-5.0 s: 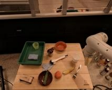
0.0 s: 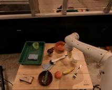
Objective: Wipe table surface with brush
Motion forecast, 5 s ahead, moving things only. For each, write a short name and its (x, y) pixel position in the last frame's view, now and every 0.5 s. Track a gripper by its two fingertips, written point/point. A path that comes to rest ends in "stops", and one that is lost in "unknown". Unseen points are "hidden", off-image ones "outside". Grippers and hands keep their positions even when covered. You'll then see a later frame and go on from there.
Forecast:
robot's right gripper: (69, 58)/(64, 49) (69, 58)/(63, 49) (68, 60)/(61, 51) (67, 61)/(60, 53) (66, 62)/(59, 54) (64, 62)/(59, 55) (61, 60)/(59, 59) (61, 59)/(60, 59) (61, 57)/(61, 56) stops

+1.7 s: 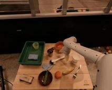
white dish brush with black bristles: (58, 60) (58, 60) (58, 59) (58, 59) (58, 59) (58, 58) (59, 58) (61, 58) (64, 57) (63, 54) (59, 57)
robot's right gripper: (66, 61)/(60, 53) (66, 62)/(59, 54) (63, 61)/(59, 57) (60, 60)/(60, 59) (61, 58)/(60, 57) (61, 57)/(61, 56) (61, 57)/(61, 56) (63, 58)/(62, 57) (67, 56)/(67, 56) (66, 53)/(65, 53) (61, 56)/(61, 55)

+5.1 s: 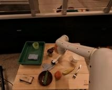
white dish brush with black bristles: (58, 58) (63, 59) (66, 57) (64, 54) (59, 56) (61, 59) (66, 58) (66, 56) (62, 55) (61, 58) (64, 58)
robot's right gripper: (61, 57)/(61, 56) (66, 58)/(65, 58) (68, 55)/(68, 55) (67, 53)/(66, 53) (61, 56)/(61, 55) (64, 58)/(64, 58) (70, 58)/(70, 58) (69, 54)/(69, 54) (64, 55)/(63, 54) (63, 58)/(63, 57) (67, 59)/(67, 59)

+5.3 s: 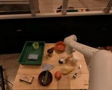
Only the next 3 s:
white dish brush with black bristles: (67, 58) (66, 54) (61, 54) (62, 58) (64, 58) (65, 56) (66, 54)
robot's right gripper: (69, 57)/(69, 57) (69, 54)/(68, 53) (64, 54)/(63, 53) (64, 58)/(64, 58) (70, 59)/(69, 58) (70, 55)/(70, 55) (68, 54)/(67, 53)

